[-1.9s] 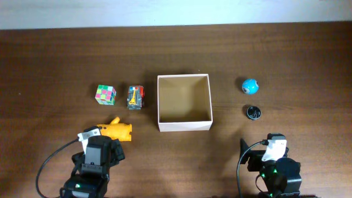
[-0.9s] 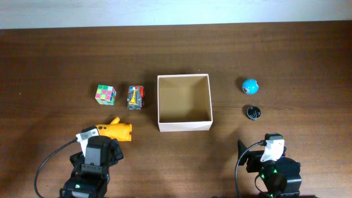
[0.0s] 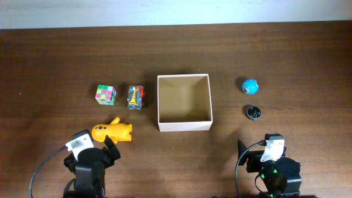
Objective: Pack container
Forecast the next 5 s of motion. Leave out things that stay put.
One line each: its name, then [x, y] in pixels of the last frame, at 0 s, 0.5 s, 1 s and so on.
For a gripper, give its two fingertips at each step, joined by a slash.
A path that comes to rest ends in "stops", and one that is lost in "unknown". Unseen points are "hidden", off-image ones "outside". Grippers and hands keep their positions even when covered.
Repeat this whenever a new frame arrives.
robot's left gripper: [79, 150]/[107, 138] [88, 161]/[114, 150] [89, 159]/[115, 149] [89, 159]/[115, 149] [90, 159]/[115, 149] [90, 159]/[116, 149] [103, 131]/[127, 127] [105, 122]/[133, 123] [118, 85]/[145, 89] [125, 97]/[149, 98] [129, 102]/[145, 102]
robot's right gripper: [239, 141]/[265, 139] [239, 141]/[265, 139] [239, 141]/[265, 139] [239, 141]/[265, 139] [242, 127]/[270, 123] [236, 134]/[262, 129] [230, 137]/[253, 130] [232, 122]/[257, 118] [234, 106]/[259, 109] [246, 112]/[270, 121] [246, 112]/[270, 121]

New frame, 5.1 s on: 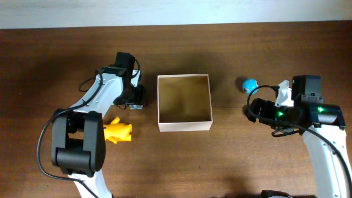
red and grey toy truck: [135, 97] [151, 88] [166, 78] [176, 83] [185, 91] [194, 100] stops
multicolored puzzle cube: hidden hidden hidden hidden hidden [106, 95] [106, 95] [106, 94] [107, 94] [108, 93] [109, 86]
robot's left gripper: [130, 101]/[144, 101] [128, 98]/[142, 98] [149, 81]/[166, 83] [188, 95]/[204, 95] [191, 98]/[207, 97] [185, 96]/[206, 96] [88, 85]/[122, 81] [88, 88]/[114, 88] [96, 96]/[117, 97] [102, 99]/[116, 100] [102, 93]/[116, 94]

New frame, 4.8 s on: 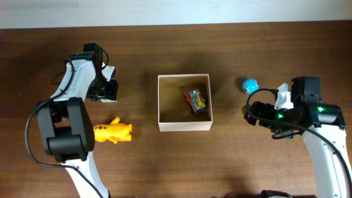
multicolored puzzle cube: [108, 93] [128, 82] [173, 81] hidden hidden [171, 96] hidden hidden hidden hidden hidden
white open box: [185, 103] [185, 103] [185, 103] [185, 103] [179, 103] [178, 103] [178, 103] [178, 103] [177, 103] [180, 102] [185, 101]
robot's left gripper: [102, 98]/[116, 100] [113, 84]/[128, 84] [163, 89]/[179, 90] [163, 97]/[178, 97] [160, 98]/[177, 99] [174, 93]/[175, 93] [184, 98]/[184, 98] [183, 96]/[183, 96] [172, 100]/[174, 100] [180, 96]/[186, 96] [181, 97]/[192, 98]

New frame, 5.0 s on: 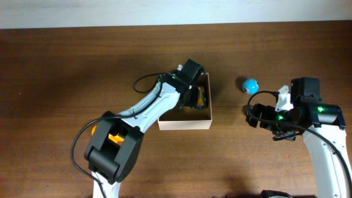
yellow toy animal: [112, 131] [112, 131] [112, 131] [112, 131] hidden hidden hidden hidden hidden [183, 113] [183, 113]
robot's left gripper: [182, 98]/[192, 99] [156, 86]/[185, 98] [121, 126]/[150, 131] [114, 131]/[140, 131] [125, 132]/[125, 132] [127, 123]/[127, 123] [164, 104]/[164, 104] [187, 108]/[187, 108] [176, 109]/[196, 112] [155, 82]/[185, 86] [66, 96]/[105, 92]
robot's right gripper: [247, 119]/[272, 128] [247, 120]/[272, 129] [247, 121]/[272, 130] [247, 121]/[272, 130] [247, 121]/[272, 130] [247, 121]/[272, 130] [247, 121]/[272, 130] [247, 121]/[272, 130] [247, 121]/[272, 130] [247, 120]/[273, 128] [243, 96]/[268, 100]

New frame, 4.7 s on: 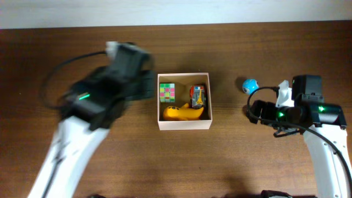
blue ball with eyes: [250, 86] [250, 86] [250, 86] [248, 82] [242, 72] [218, 73] [186, 88] [183, 97] stops
robot's left gripper: [105, 81]/[140, 79] [60, 105]/[100, 101] stops
robot's right gripper: [248, 113]/[273, 120] [243, 91]/[268, 95] [241, 87]/[264, 90] [242, 86]/[258, 88] [249, 80]/[259, 81] [208, 81]/[218, 79] [181, 93]/[192, 89] [177, 93]/[194, 87] [238, 80]/[268, 79] [257, 91]/[286, 98] [246, 102]/[269, 108]

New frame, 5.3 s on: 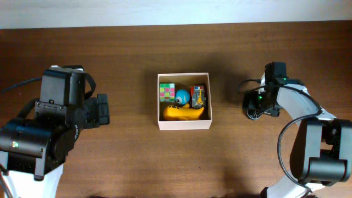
small black round object: [253, 113] [253, 113] [253, 113] [253, 113] [255, 112] hidden hidden hidden [187, 104] stops
robot's right gripper: [244, 106]/[264, 111] [244, 108]/[262, 113] [245, 109]/[261, 113] [247, 111]/[258, 114] [246, 102]/[257, 104] [201, 88]/[213, 85] [179, 106]/[192, 100] [180, 99]/[198, 91] [207, 97]/[240, 82] [281, 115]/[328, 105] [309, 132]/outside

